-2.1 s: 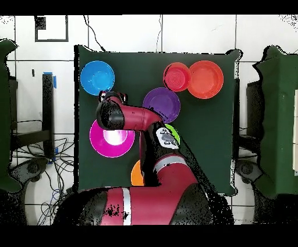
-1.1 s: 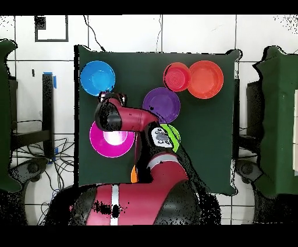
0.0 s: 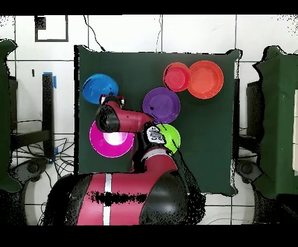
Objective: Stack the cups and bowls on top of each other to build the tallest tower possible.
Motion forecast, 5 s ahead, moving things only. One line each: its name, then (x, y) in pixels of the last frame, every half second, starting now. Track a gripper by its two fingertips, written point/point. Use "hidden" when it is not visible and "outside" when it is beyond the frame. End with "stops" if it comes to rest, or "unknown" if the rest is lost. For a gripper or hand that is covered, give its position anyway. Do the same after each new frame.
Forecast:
blue bowl: (101, 89) (98, 86) (97, 81) (100, 83) (102, 85) (95, 86) (86, 88) (100, 93) (126, 96) (153, 95) (165, 88)
gripper: (112, 93)/(116, 93) (112, 90)/(114, 90) (112, 86)/(113, 86) (117, 84)/(117, 84) (122, 86)/(122, 86) (113, 88)/(113, 88) (106, 89)/(106, 89) (120, 95)/(120, 95) (149, 104)/(149, 104) (180, 105)/(180, 105) (188, 95)/(188, 95)

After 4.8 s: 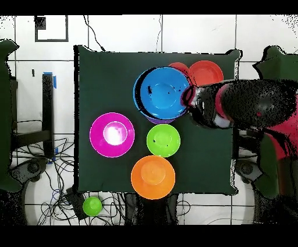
blue bowl: (163, 93) (167, 82) (173, 75) (179, 71) (183, 71) (187, 71) (191, 67) (192, 65) (191, 62) (189, 61) (188, 62)
gripper: (187, 99)/(187, 99) (189, 88)/(189, 88) (196, 81)/(196, 81) (201, 75)/(201, 75) (205, 76)/(205, 76) (207, 73)/(207, 73) (210, 71)/(210, 71) (213, 68)/(213, 68) (213, 64)/(213, 64) (210, 63)/(210, 63) (209, 64)/(209, 64)

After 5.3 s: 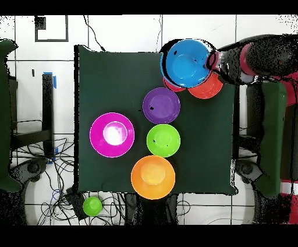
blue bowl: (187, 63) (184, 64) (182, 66) (182, 65) (182, 64) (181, 64) (181, 64) (179, 65) (177, 65) (177, 65) (180, 65)
gripper: (207, 65)/(207, 65) (203, 67)/(203, 67) (200, 69)/(200, 69) (201, 66)/(201, 66) (200, 66)/(200, 66) (200, 66)/(200, 66) (200, 66)/(200, 66) (198, 66)/(198, 66) (195, 66)/(195, 66) (195, 65)/(195, 65) (200, 66)/(200, 66)

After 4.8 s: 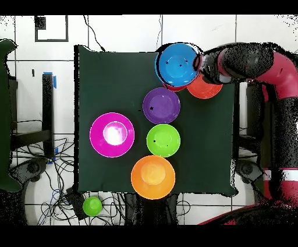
blue bowl: (177, 65) (185, 65) (189, 65) (185, 71) (180, 79) (179, 83) (181, 84) (183, 84) (183, 84) (183, 81) (184, 77)
gripper: (197, 65)/(197, 65) (205, 66)/(205, 66) (211, 65)/(211, 65) (207, 70)/(207, 70) (201, 81)/(201, 81) (200, 84)/(200, 84) (203, 84)/(203, 84) (204, 84)/(204, 84) (204, 85)/(204, 85) (205, 81)/(205, 81) (206, 76)/(206, 76)

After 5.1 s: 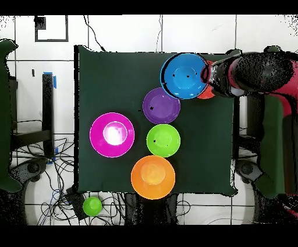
blue bowl: (184, 76) (184, 75) (183, 75) (181, 75) (180, 75) (179, 75) (179, 76) (177, 77) (176, 78) stops
gripper: (206, 76)/(206, 76) (205, 75)/(205, 75) (205, 74)/(205, 74) (202, 74)/(202, 74) (199, 75)/(199, 75) (199, 75)/(199, 75) (199, 75)/(199, 75) (197, 77)/(197, 77) (195, 78)/(195, 78) (194, 79)/(194, 79) (193, 80)/(193, 80)

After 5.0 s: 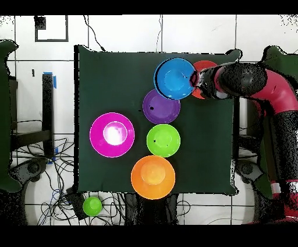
gripper: (193, 80)/(193, 80) (194, 80)/(194, 80) (194, 81)/(194, 81) (194, 81)/(194, 81) (195, 81)/(195, 81) (197, 80)/(197, 80) (198, 80)/(198, 80) stops

